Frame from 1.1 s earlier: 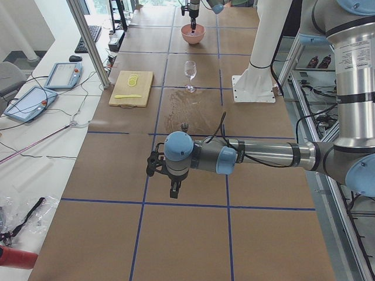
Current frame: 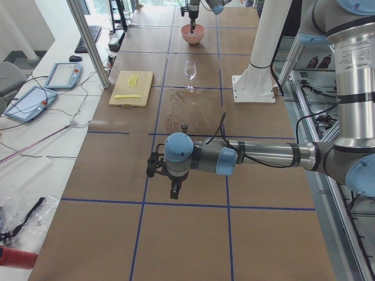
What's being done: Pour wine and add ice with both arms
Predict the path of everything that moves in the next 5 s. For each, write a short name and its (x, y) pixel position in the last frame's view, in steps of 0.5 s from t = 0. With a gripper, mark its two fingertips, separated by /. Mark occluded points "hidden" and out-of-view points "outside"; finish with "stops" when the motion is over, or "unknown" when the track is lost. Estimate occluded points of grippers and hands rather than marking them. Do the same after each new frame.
clear ice cube: (192, 33) (187, 29) (182, 26) (183, 35) (185, 49) (187, 56) (188, 60) (190, 64) (190, 70) (190, 75) (190, 75)
robot's right gripper: (192, 35)/(192, 34) (191, 30)/(190, 29) (182, 26)/(182, 24) (181, 34)/(181, 33) (185, 50)/(185, 48) (184, 62)/(184, 60) (186, 63)/(186, 61) (188, 65)/(189, 62) (189, 66)/(189, 60) (185, 60)/(185, 51) (178, 42)/(177, 34)

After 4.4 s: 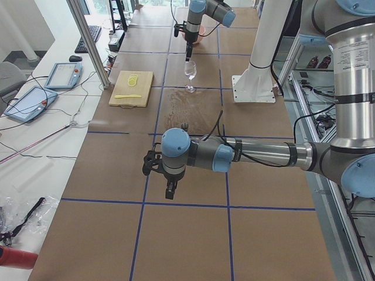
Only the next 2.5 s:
robot's right gripper: (186, 61)/(187, 53) (179, 45)/(178, 37) (176, 28)/(174, 21) (184, 20)/(183, 13) (190, 12)/(190, 6) (194, 8)/(194, 3)

